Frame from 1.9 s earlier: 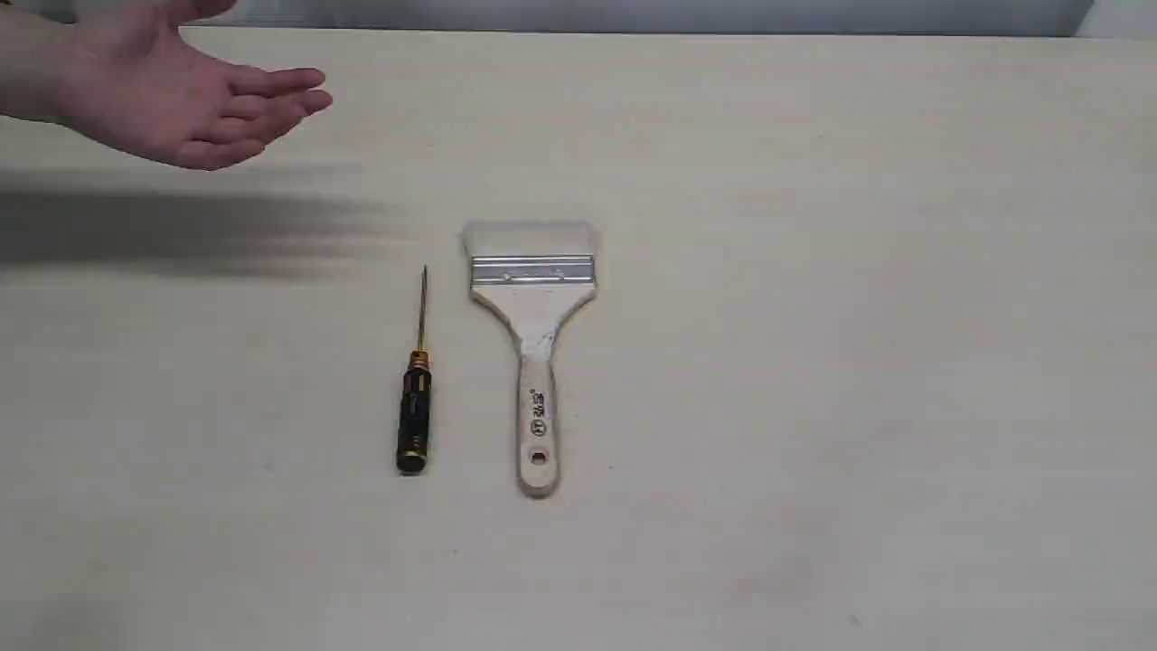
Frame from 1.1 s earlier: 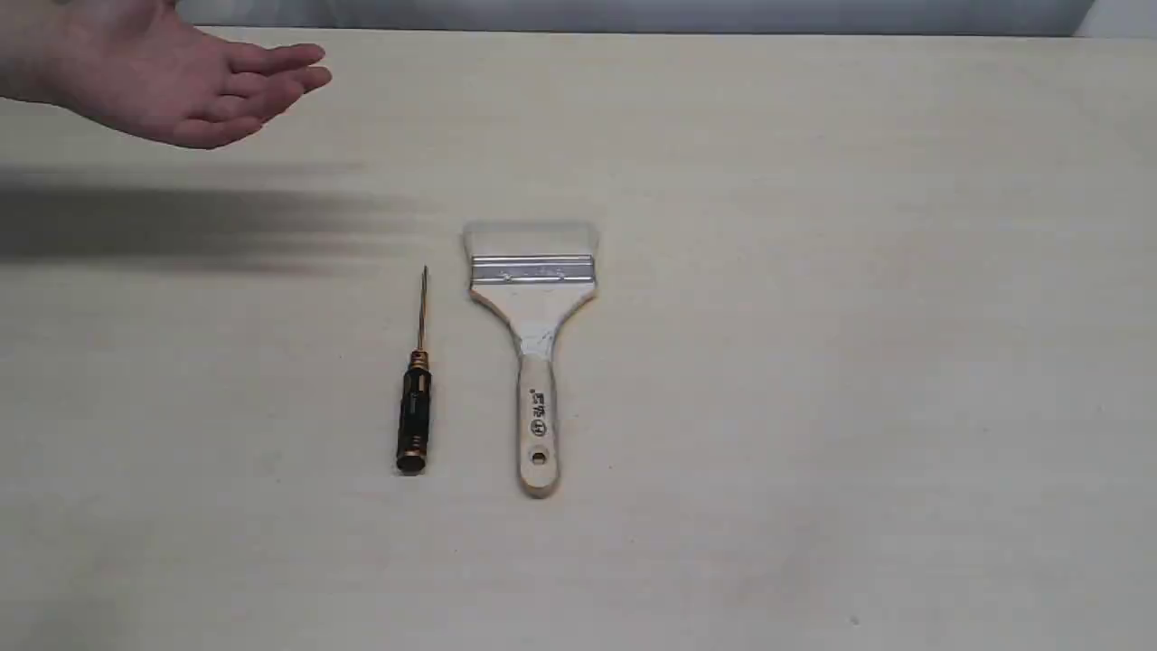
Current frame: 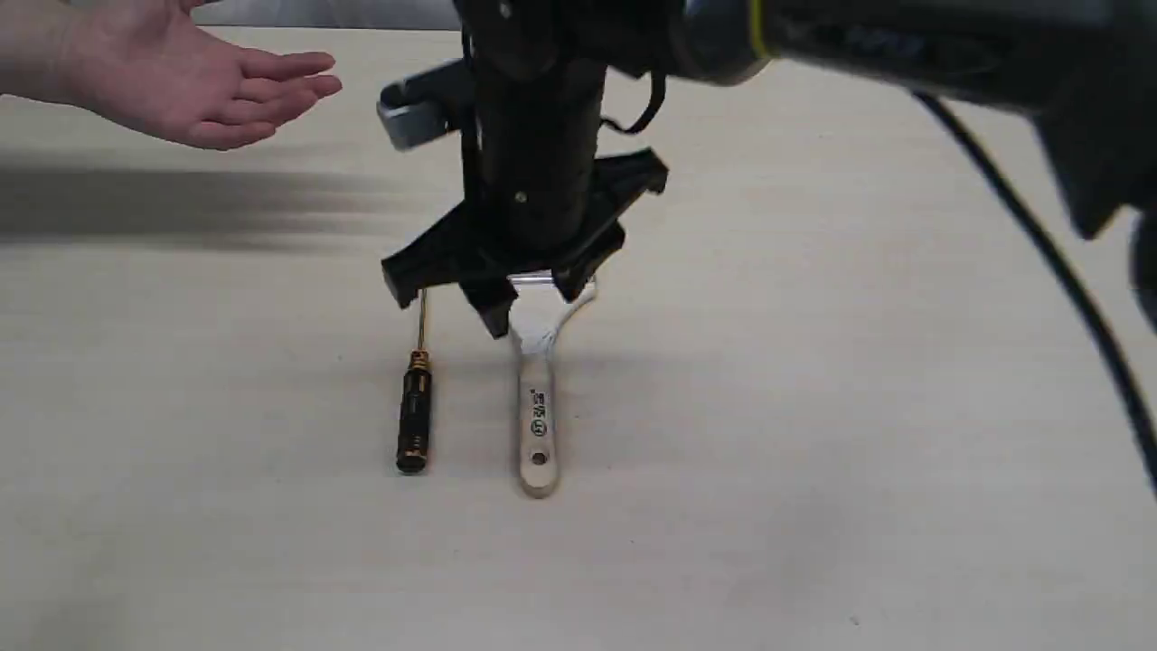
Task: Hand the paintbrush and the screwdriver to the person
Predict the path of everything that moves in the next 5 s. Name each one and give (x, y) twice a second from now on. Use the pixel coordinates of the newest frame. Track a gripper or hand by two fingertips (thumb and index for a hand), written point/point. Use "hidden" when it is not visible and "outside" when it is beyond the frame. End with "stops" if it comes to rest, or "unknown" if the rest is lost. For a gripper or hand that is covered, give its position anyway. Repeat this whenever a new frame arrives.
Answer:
wooden-handled paintbrush: (533, 351) (533, 351) (528, 351) (494, 309) (256, 29) (179, 118) hidden hidden hidden hidden hidden
black and gold screwdriver: (416, 376) (416, 376) (416, 376) (376, 389) (376, 389) (376, 389) (376, 389) (376, 389) (376, 384) (354, 359) (204, 154)
human hand: (217, 0)/(333, 61) (239, 7)/(327, 105) (239, 11)/(327, 109) (242, 14)/(329, 110) (255, 38)/(339, 127) (253, 54)/(344, 141) outside outside (164, 0)/(232, 76) (271, 1)/(345, 98) (266, 9)/(338, 112)
robot's right gripper: (487, 341)/(561, 308) (486, 365)/(557, 339) (500, 386)/(564, 365) (482, 324)/(518, 309) outside (163, 163)/(239, 121) outside (269, 201)/(331, 138) (406, 414)/(444, 351) (432, 440)/(447, 414) (251, 208)/(277, 178)

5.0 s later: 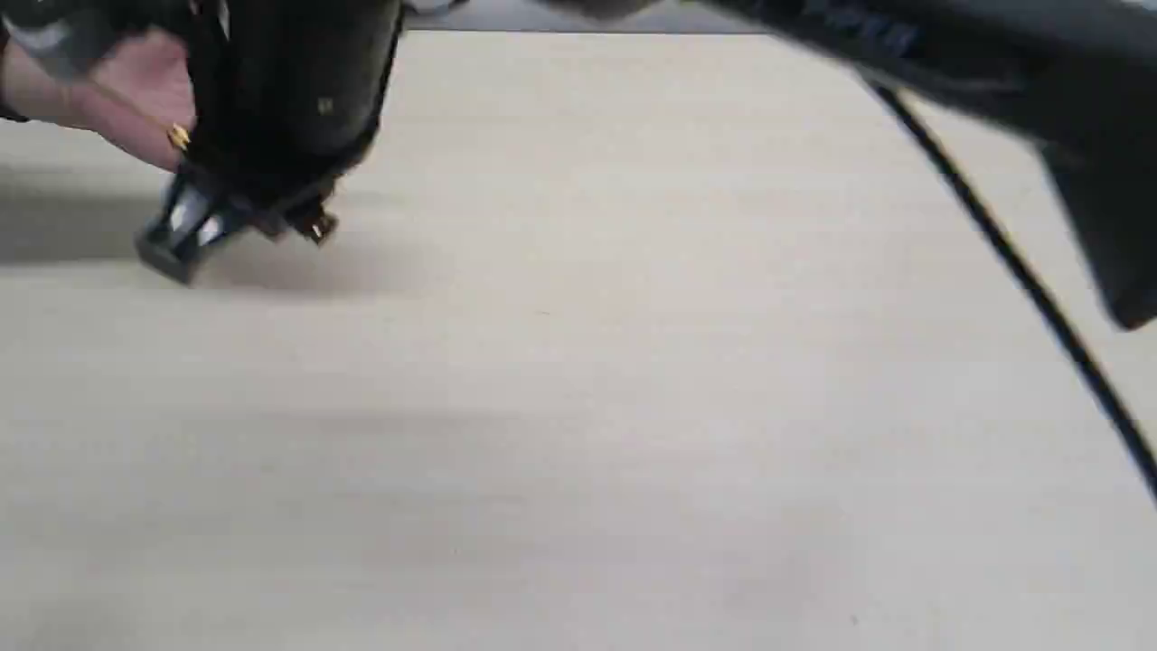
black and gold screwdriver: (204, 154) (165, 98) (156, 137) hidden hidden hidden hidden hidden hidden hidden hidden
human hand: (266, 9)/(338, 112) (248, 50)/(331, 171) (191, 127)/(296, 216) outside outside outside outside outside outside outside outside
robot's right gripper: (251, 208)/(277, 178) (180, 142)/(208, 117) outside outside outside outside outside outside outside outside outside

